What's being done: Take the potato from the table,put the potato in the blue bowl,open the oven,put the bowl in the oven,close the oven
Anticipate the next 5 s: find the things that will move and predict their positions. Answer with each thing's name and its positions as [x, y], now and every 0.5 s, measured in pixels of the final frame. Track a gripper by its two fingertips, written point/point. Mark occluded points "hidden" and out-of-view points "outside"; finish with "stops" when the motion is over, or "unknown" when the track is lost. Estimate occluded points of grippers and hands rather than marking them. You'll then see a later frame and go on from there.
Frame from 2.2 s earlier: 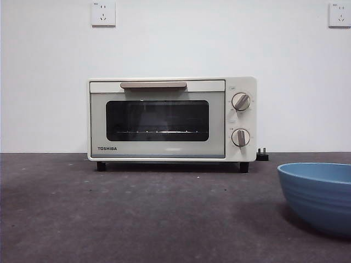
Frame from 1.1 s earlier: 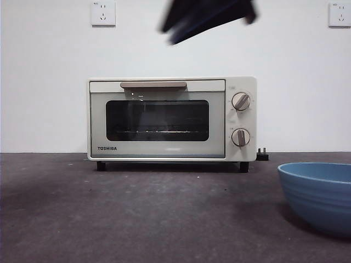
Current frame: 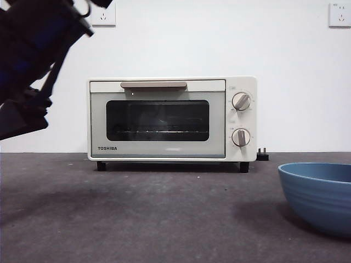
brown potato: hidden hidden hidden hidden [95, 101] [210, 28] [328, 86] [334, 160] [336, 177] [337, 187] [337, 187]
left gripper: outside outside outside outside outside outside outside outside [61, 15]/[64, 12] [96, 33]/[98, 30] [132, 60]/[134, 58]
right gripper: [0, 129]/[0, 140] [0, 168]/[0, 170] [0, 188]/[0, 186] [0, 177]/[0, 174] [75, 100]/[116, 93] [191, 17]/[219, 20] [306, 79]/[336, 80] [310, 159]/[340, 157] [295, 111]/[343, 116] outside outside

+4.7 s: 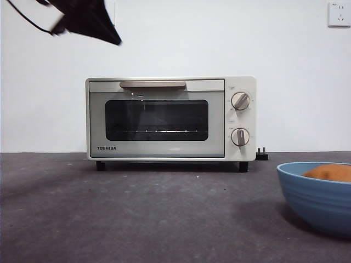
toaster oven door with glass window: [157, 119] [157, 119] [157, 119] [157, 119] [155, 120] [152, 130] [149, 164] stops
left gripper: [119, 44]/[121, 42] [140, 70]/[142, 68] [142, 82]/[144, 80] [143, 83]/[145, 81] [149, 89]/[151, 87] [152, 110]/[155, 108] [140, 159]/[144, 157] [137, 135]/[141, 133] [84, 10]/[88, 8] outside outside
right gripper: outside outside outside outside outside outside outside outside outside [350, 148]/[350, 153] [350, 178]/[350, 181]

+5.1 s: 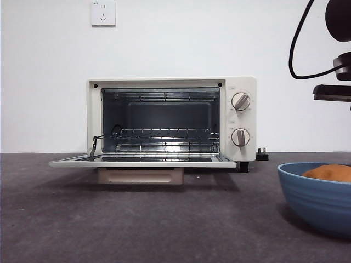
brown potato: [335, 187] [324, 175] hidden [169, 103] [177, 107] [180, 110] [177, 112] [169, 113] [165, 115] stops
blue bowl: [337, 197] [325, 186] [214, 126] [168, 109] [178, 112] [180, 115] [174, 120] [170, 120] [167, 120] stops
right gripper: [350, 186]/[350, 188] [349, 174]/[349, 176] [245, 122]/[246, 124] [197, 108]/[199, 109] [199, 111]/[201, 112] [198, 113]/[202, 116] [196, 115]/[201, 118] [198, 111]/[201, 113] [200, 90]/[203, 91] [194, 54]/[196, 55] outside

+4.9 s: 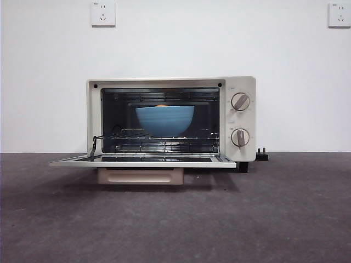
blue bowl: [165, 121] [165, 121] [165, 121] [165, 120] [166, 118] [168, 113] stops
toaster oven door with glass window: [149, 162] [149, 162] [149, 162] [149, 162] [150, 157] [152, 133] [156, 123] [157, 119] stops
left gripper: outside [41, 99]/[44, 96] [44, 176]/[47, 172] [47, 175]/[49, 172] [56, 169]/[58, 166] [73, 134]/[75, 132] [84, 93]/[86, 91] [91, 71]/[93, 69] [82, 35]/[84, 33] [51, 5]/[54, 3] outside

